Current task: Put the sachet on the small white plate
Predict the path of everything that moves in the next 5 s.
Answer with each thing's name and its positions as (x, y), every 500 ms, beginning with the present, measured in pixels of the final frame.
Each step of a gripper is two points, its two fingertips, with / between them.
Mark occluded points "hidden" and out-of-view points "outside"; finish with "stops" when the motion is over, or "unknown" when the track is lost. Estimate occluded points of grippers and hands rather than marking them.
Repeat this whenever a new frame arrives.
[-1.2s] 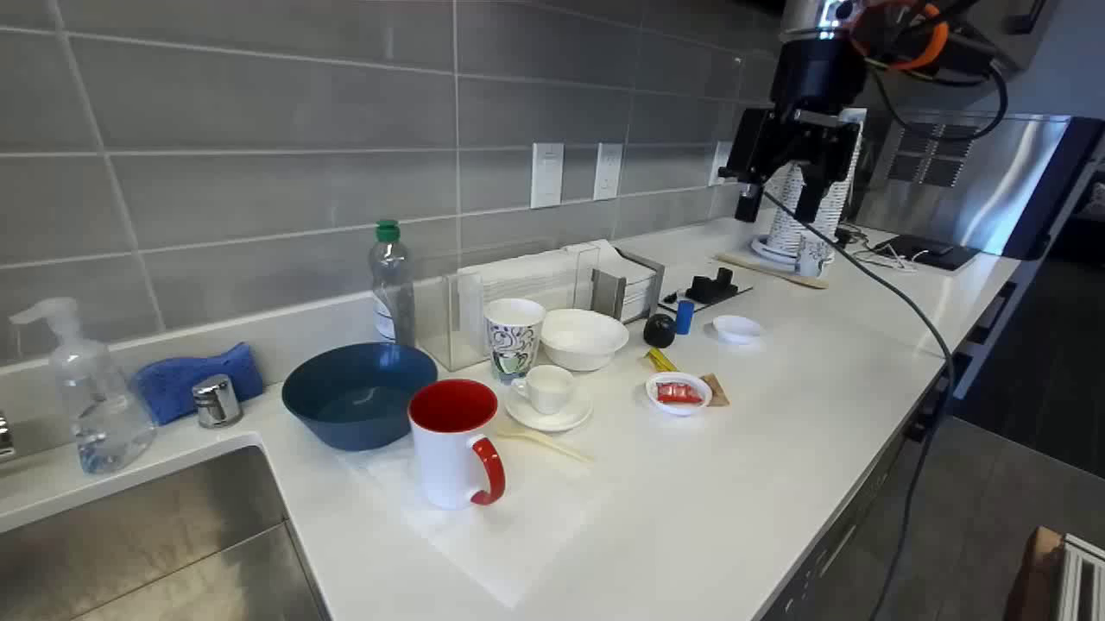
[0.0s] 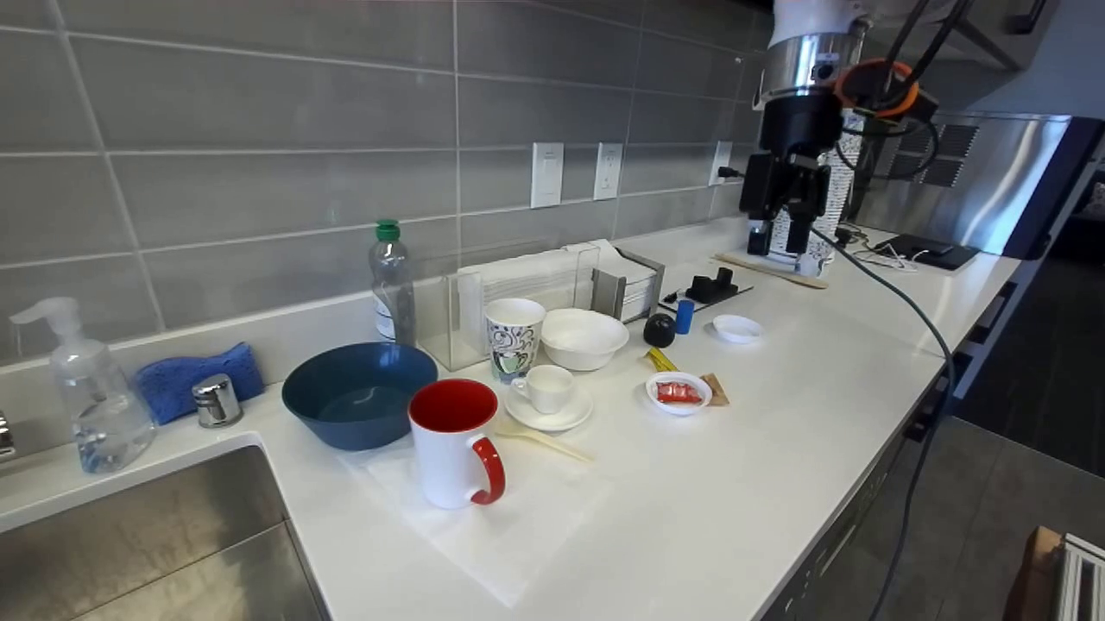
gripper: (796, 253)/(760, 256) (737, 309)/(710, 309) (726, 317)/(700, 318) (729, 333)/(703, 336) (746, 358)/(730, 359) (729, 378)/(721, 378) (716, 381)/(715, 381) (714, 375)/(714, 375) (719, 358)/(719, 358) (732, 355)/(732, 355) (712, 365)/(712, 365)

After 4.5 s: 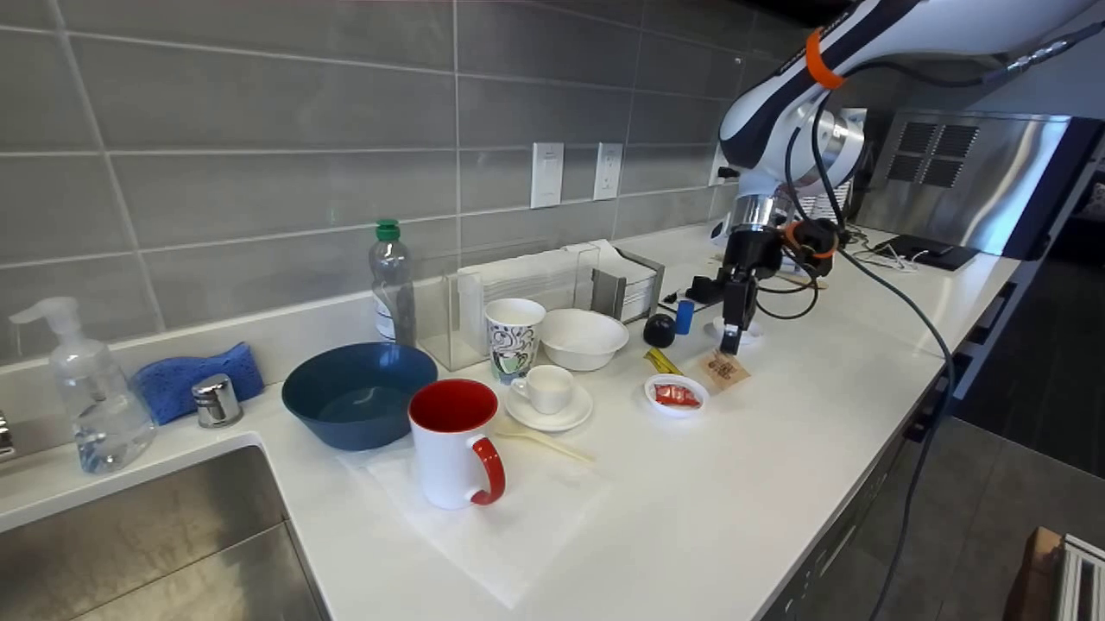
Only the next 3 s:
brown sachet: (718, 369) (699, 379) (690, 382) (683, 384) stops
gripper: (732, 355)/(732, 355) (710, 366)/(710, 366) (689, 372)/(688, 372) (685, 374)/(685, 374) (687, 378)/(686, 378) (696, 382)/(691, 377) (708, 337)/(699, 320)

